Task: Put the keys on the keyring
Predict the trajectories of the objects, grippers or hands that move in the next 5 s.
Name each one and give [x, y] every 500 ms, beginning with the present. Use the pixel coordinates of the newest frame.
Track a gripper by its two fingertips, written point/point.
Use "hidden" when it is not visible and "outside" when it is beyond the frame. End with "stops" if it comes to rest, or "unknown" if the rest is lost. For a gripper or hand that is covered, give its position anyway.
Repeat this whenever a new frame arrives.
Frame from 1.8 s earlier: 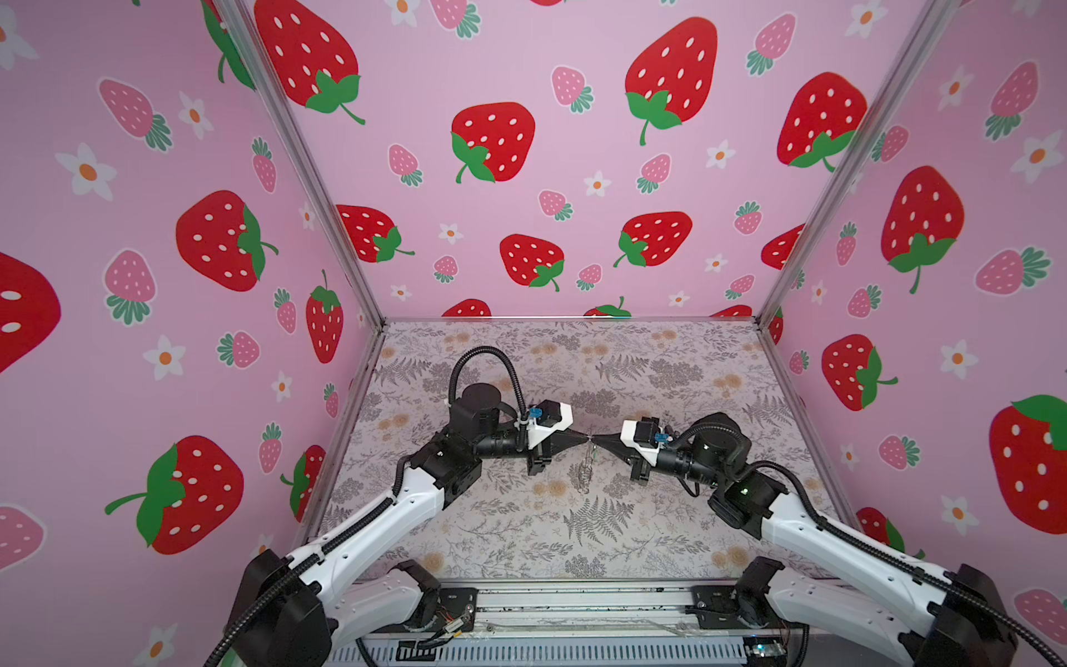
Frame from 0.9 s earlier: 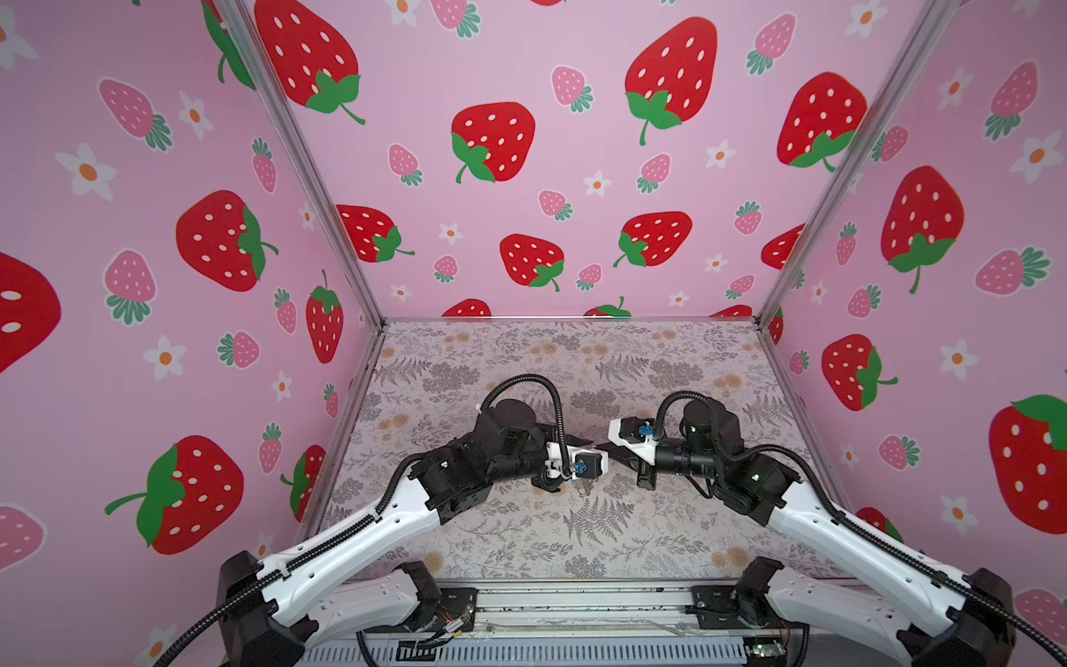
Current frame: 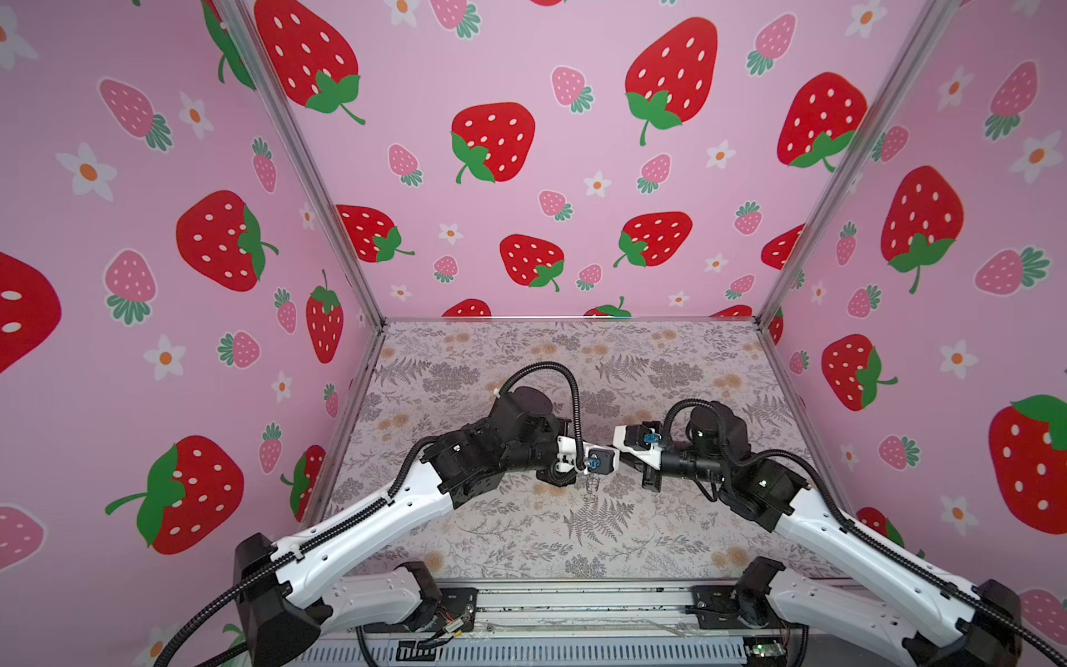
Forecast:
robot's left gripper: [597, 448]/[597, 449] [597, 445]/[597, 445] [589, 438]/[589, 438] [593, 427]/[593, 428] [595, 427]/[595, 427] [595, 430]/[595, 430] [594, 429]/[595, 430] [589, 423]/[591, 437] [594, 433]/[593, 446] stops
robot's right gripper: [600, 451]/[600, 451] [603, 449]/[603, 446] [605, 449]/[611, 433] [602, 439]/[607, 426] [602, 432]/[606, 423] [599, 429]/[601, 423] [599, 427]/[599, 427] [598, 430]/[598, 430] [597, 441]/[597, 441] [598, 444]/[598, 444] [602, 443]/[607, 428]

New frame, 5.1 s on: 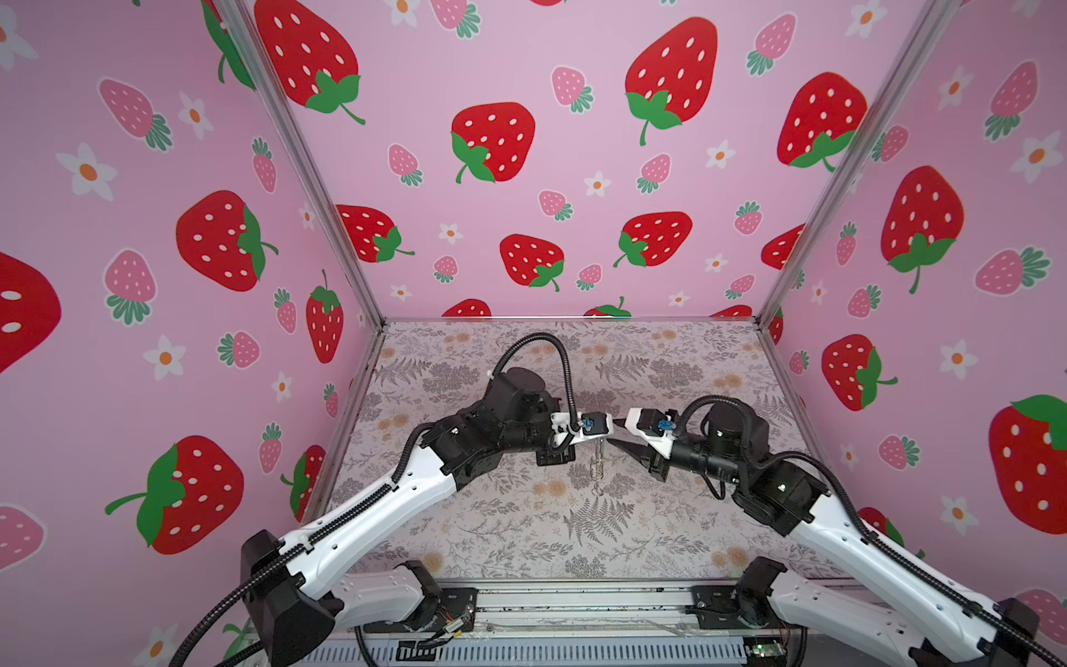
robot's right gripper: [607, 440]/[613, 425] [610, 435]/[617, 420] [607, 430]/[611, 419] [606, 426]/[608, 423] [606, 427]/[606, 427] [600, 437]/[600, 437] [600, 440]/[600, 440] [601, 440]/[601, 440] [602, 446]/[602, 446] [616, 438]/[622, 425] [609, 434]/[613, 424]

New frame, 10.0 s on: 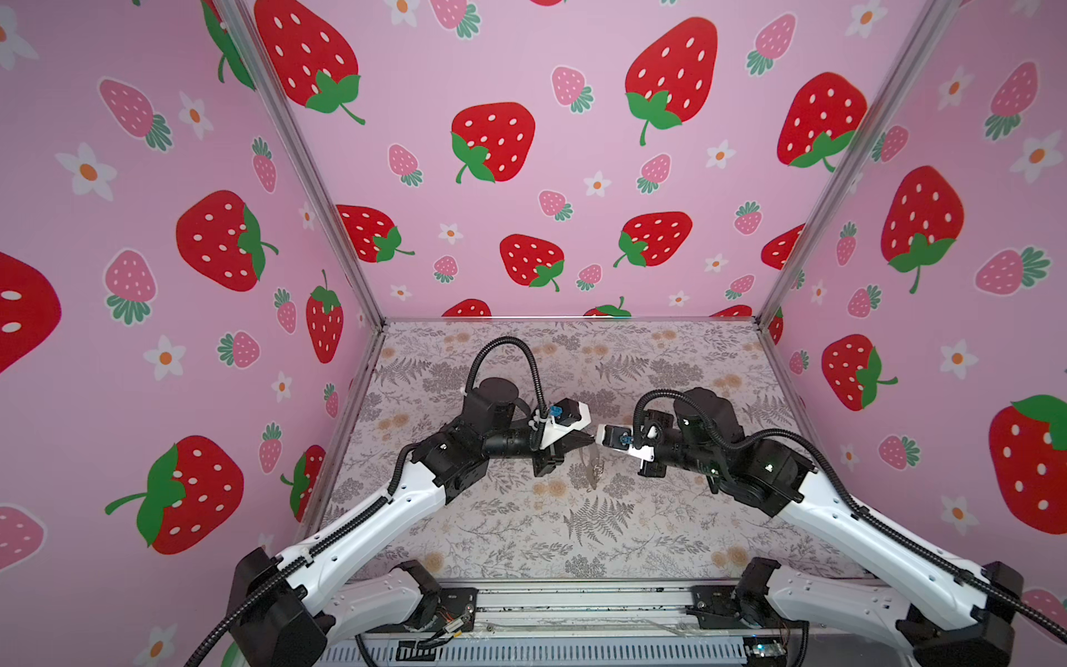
metal keyring plate: [590, 464] [594, 462] [594, 462] [594, 462] [594, 463] [595, 458] [597, 457] [593, 460] [590, 453] [561, 449] [536, 431]
robot's left gripper: [592, 440]/[592, 440] [595, 436]/[595, 436] [594, 438]/[594, 439] [594, 439]/[594, 439] [594, 438]/[594, 439] [594, 431]/[594, 431] [597, 432]/[597, 432] [596, 440]/[596, 440] [575, 419]/[591, 460] [475, 391]/[515, 409] [467, 400]/[508, 411]
robot's right gripper: [609, 433]/[609, 432] [608, 435]/[608, 435] [606, 436]/[606, 435] [604, 433]/[604, 432] [607, 434]/[607, 434] [607, 435]/[607, 435] [605, 434]/[605, 433] [605, 431]/[605, 431] [604, 429]/[604, 429] [555, 423]/[555, 423] [567, 437]/[567, 437]

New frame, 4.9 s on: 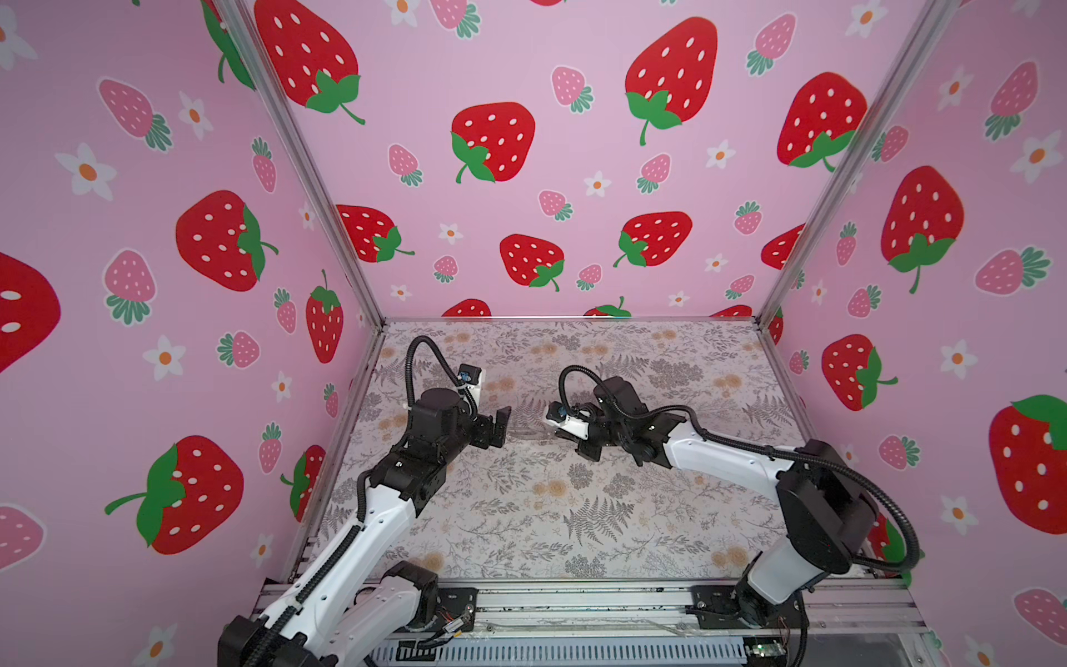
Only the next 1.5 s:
metal keyring plate: [532, 429] [562, 450] [570, 455] [570, 455]
robot's left gripper: [467, 398]/[508, 409] [468, 402]/[508, 412] [459, 402]/[500, 413] [418, 428]/[458, 425]
robot's right gripper: [559, 428]/[559, 428] [601, 443]/[601, 442] [620, 452]/[628, 435] [694, 434]/[734, 429]

